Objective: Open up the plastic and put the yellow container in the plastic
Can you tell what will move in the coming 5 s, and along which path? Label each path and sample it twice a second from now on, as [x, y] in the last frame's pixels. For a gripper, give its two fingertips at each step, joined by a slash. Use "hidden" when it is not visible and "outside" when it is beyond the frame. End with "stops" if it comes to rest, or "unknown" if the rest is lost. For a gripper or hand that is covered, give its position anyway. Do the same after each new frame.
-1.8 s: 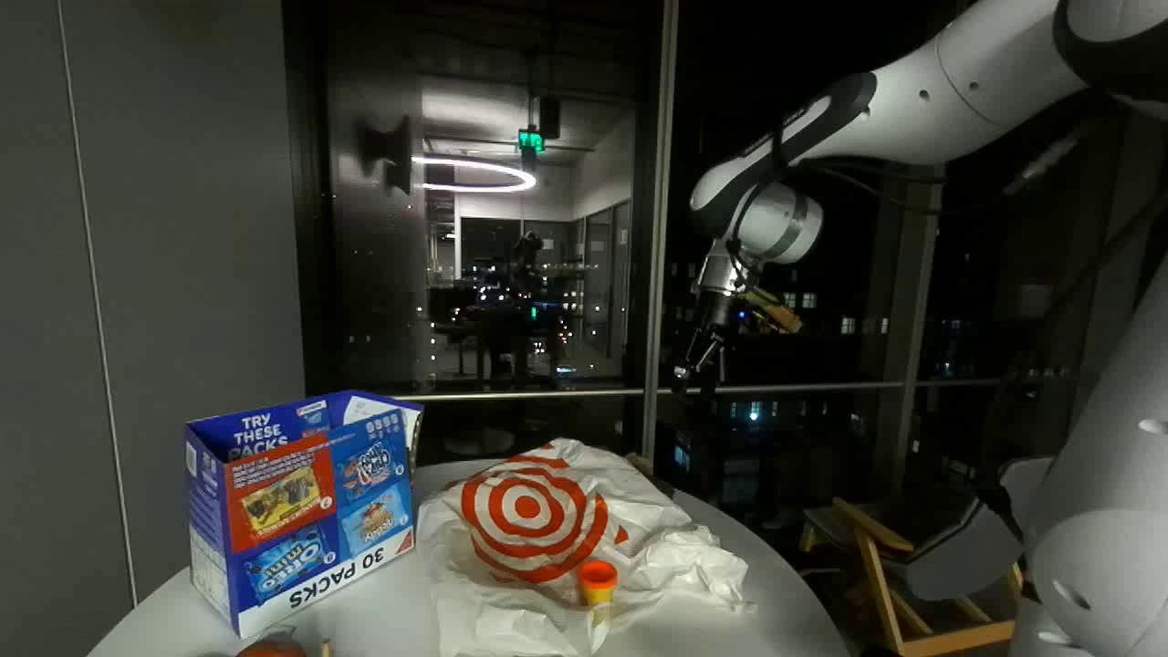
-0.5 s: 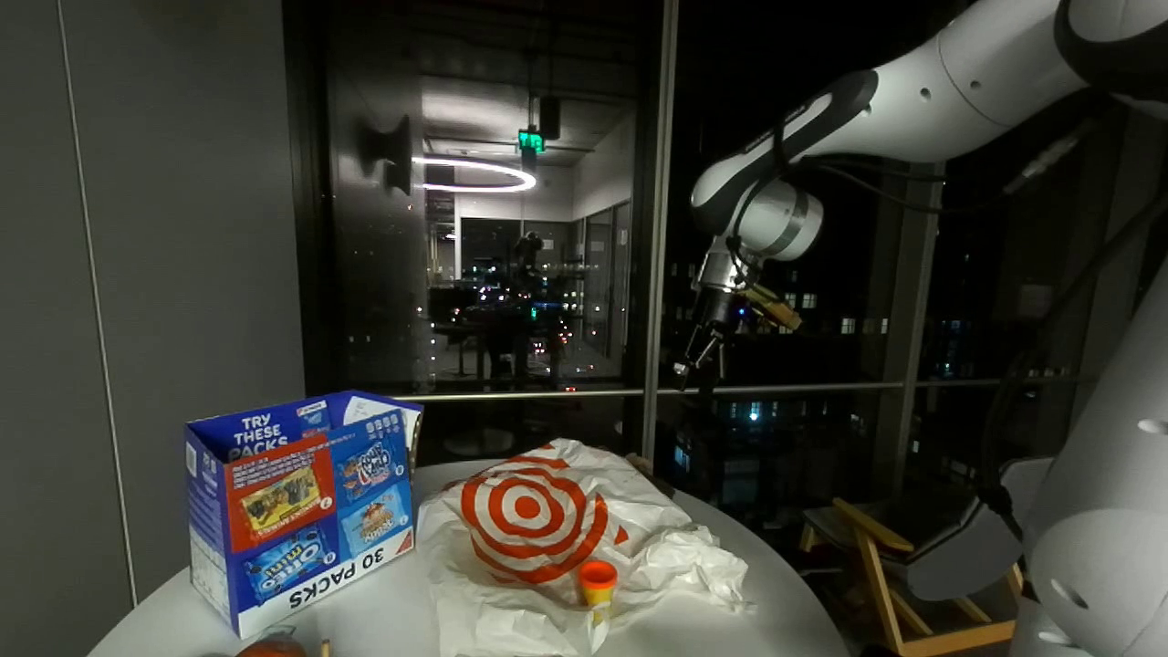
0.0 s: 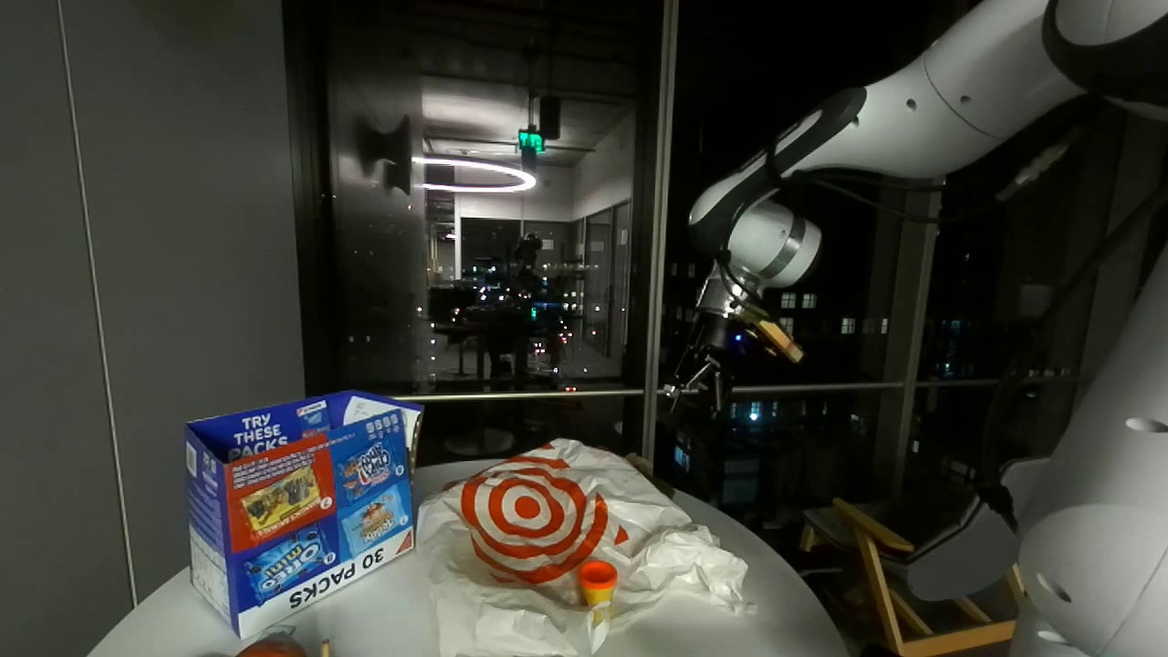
gripper: [701, 431]/[671, 416] [693, 476]/[644, 453] [684, 541]/[624, 514] [684, 569]/[623, 542] [675, 575]/[618, 549] [673, 562]/[622, 536] [659, 568]/[633, 554] [646, 555]/[643, 554] [634, 513]/[631, 511] [627, 482]/[625, 480] [617, 450]/[616, 449]

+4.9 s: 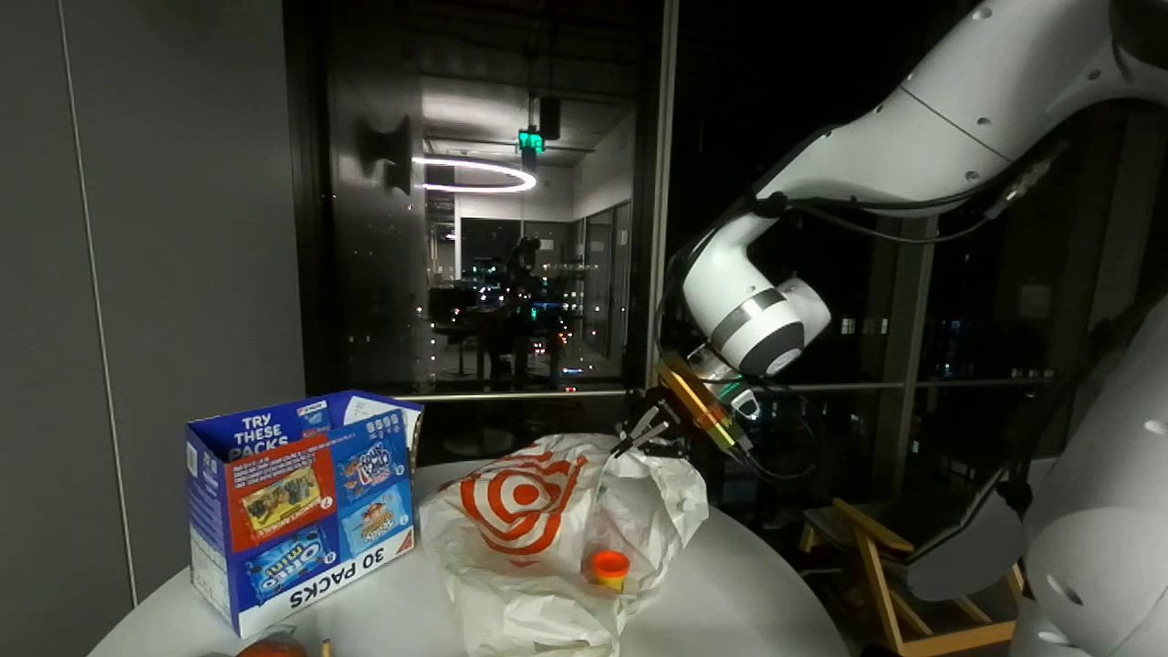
gripper: [616, 455]/[616, 455] [614, 440]/[610, 434] [627, 444]/[607, 400] [646, 447]/[617, 388] [634, 479]/[604, 407] [610, 579]/[575, 494] outside outside outside outside outside

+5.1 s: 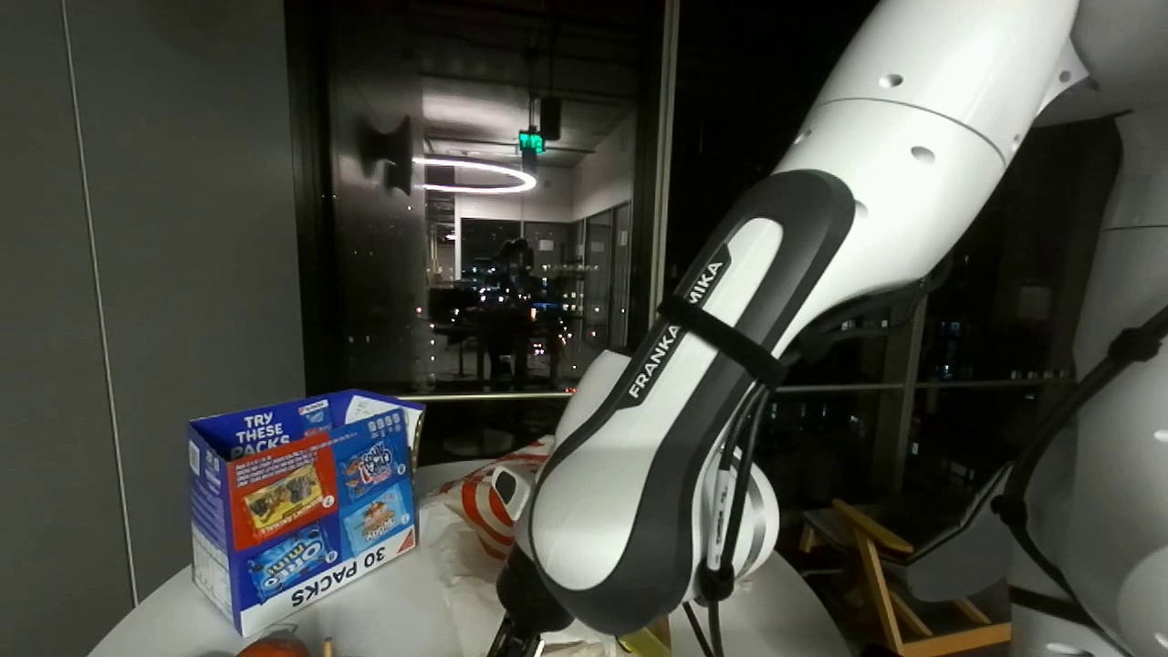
small yellow-green container: hidden hidden hidden hidden hidden [537, 547] [511, 489] [548, 495] [633, 537] [658, 543] [657, 564]
gripper: outside outside outside outside [463, 630]/outside [541, 527]/[524, 552] [522, 474]/[499, 492] [559, 481]/[535, 496] [644, 520]/[619, 538] [673, 522]/[647, 541] [664, 547]/[639, 563]

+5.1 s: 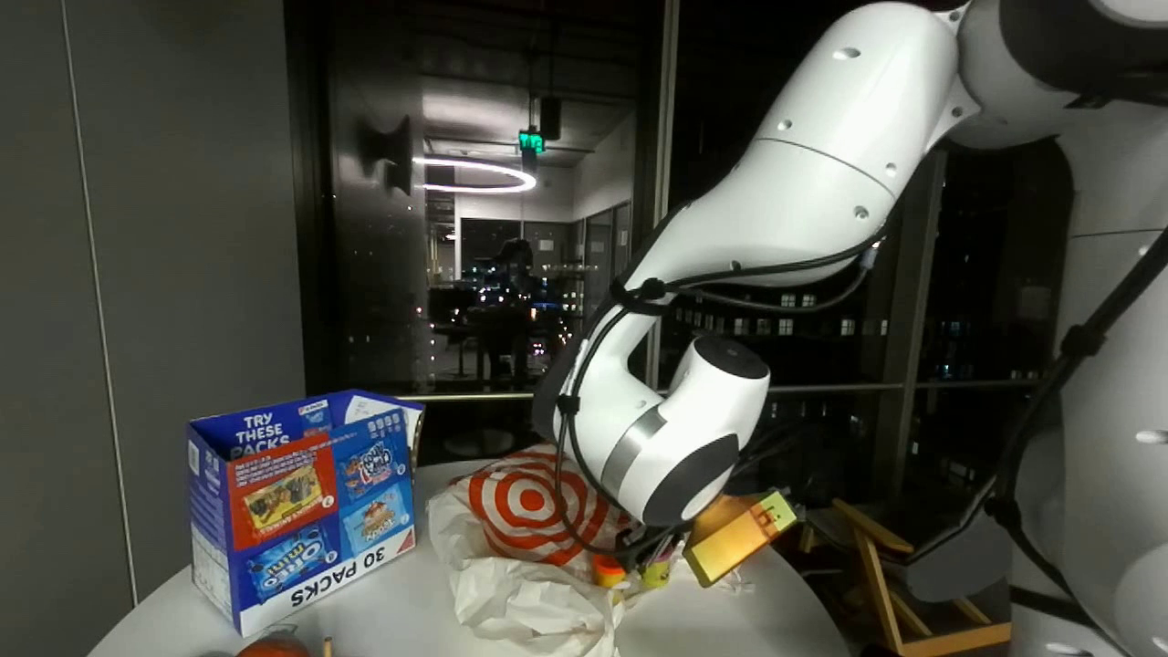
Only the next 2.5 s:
gripper: [662, 550]/[637, 567] [651, 560]/[627, 578] [646, 548]/[623, 567] [646, 550]/[623, 569] [648, 537]/[615, 563] [651, 536]/[613, 566]

